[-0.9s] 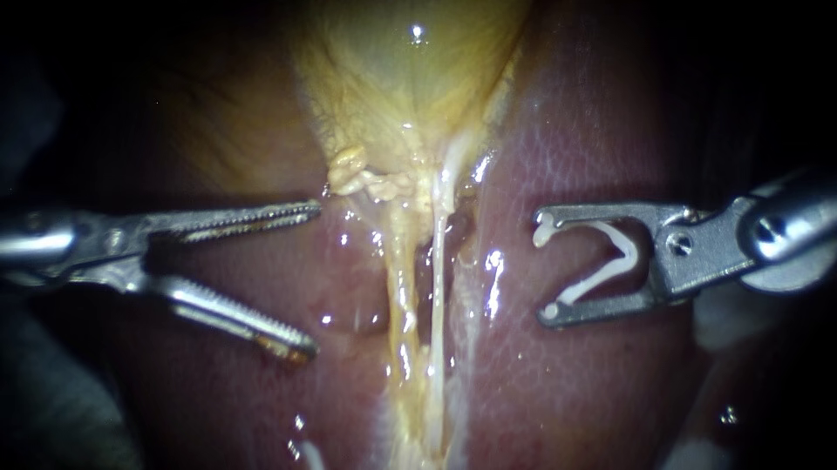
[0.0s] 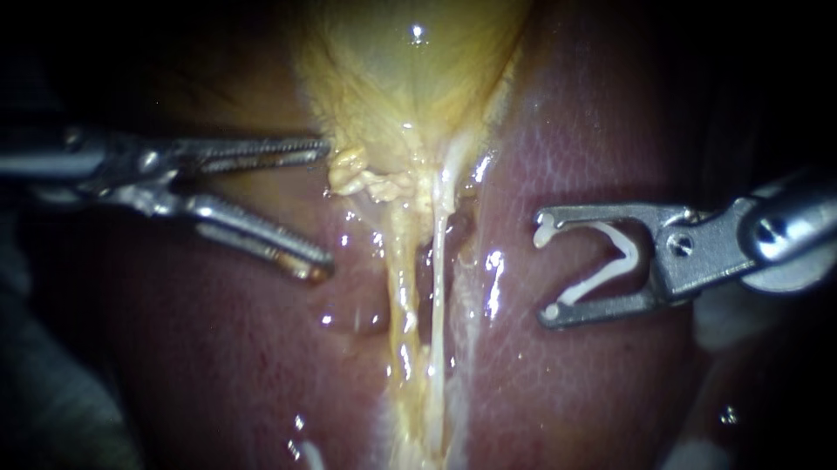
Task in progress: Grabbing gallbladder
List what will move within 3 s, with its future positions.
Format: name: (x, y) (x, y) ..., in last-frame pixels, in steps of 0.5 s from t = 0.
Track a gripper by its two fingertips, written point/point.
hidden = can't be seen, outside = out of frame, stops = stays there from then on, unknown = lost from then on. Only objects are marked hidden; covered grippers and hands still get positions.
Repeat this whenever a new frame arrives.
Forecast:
left gripper: (327, 150)/(330, 270) (346, 151)/(350, 245) (364, 151)/(370, 220) (379, 151)/(386, 199) (380, 154)/(384, 191) (378, 162)/(373, 173) (345, 145)/(337, 158)

